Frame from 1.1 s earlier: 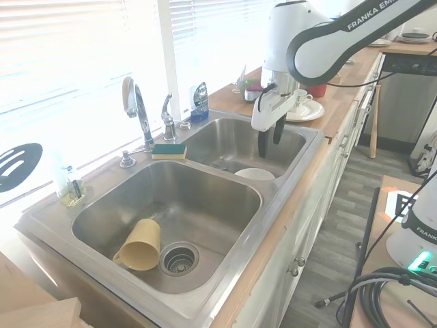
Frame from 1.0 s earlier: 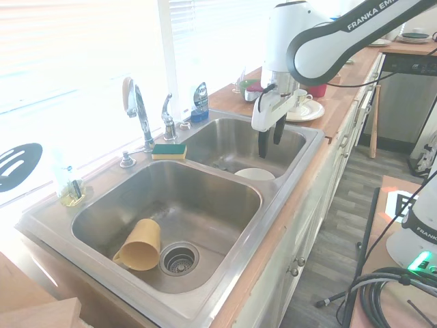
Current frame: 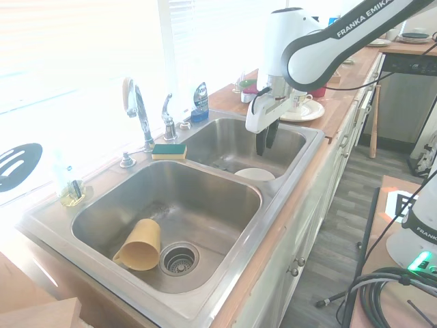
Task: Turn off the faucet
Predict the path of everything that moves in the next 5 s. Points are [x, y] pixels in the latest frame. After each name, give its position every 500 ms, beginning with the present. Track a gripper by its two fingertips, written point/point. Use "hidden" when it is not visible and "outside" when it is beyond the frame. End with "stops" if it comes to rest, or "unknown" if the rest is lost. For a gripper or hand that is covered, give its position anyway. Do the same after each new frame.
chrome faucet handle: [166, 109] [166, 109] [166, 109] [166, 109] [166, 110] [167, 110] [171, 113] [174, 115] stops
robot gripper: [259, 154]/[268, 148] [223, 127]/[228, 124] [189, 102]/[192, 101] [172, 92]/[174, 91] [169, 97]/[171, 95] [166, 102]/[168, 100] [169, 109]/[171, 107] [179, 120]/[181, 118] [179, 113]/[182, 112] [180, 107]/[182, 106] [172, 107]/[174, 105]

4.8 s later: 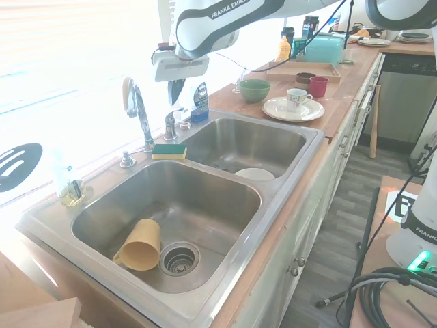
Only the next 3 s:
robot gripper: [171, 105]/[173, 103] [173, 110]/[176, 108] [177, 117]/[180, 115] [183, 125]/[186, 123] [206, 138]/[208, 136] [253, 144]/[255, 142] [282, 155]/[288, 152]

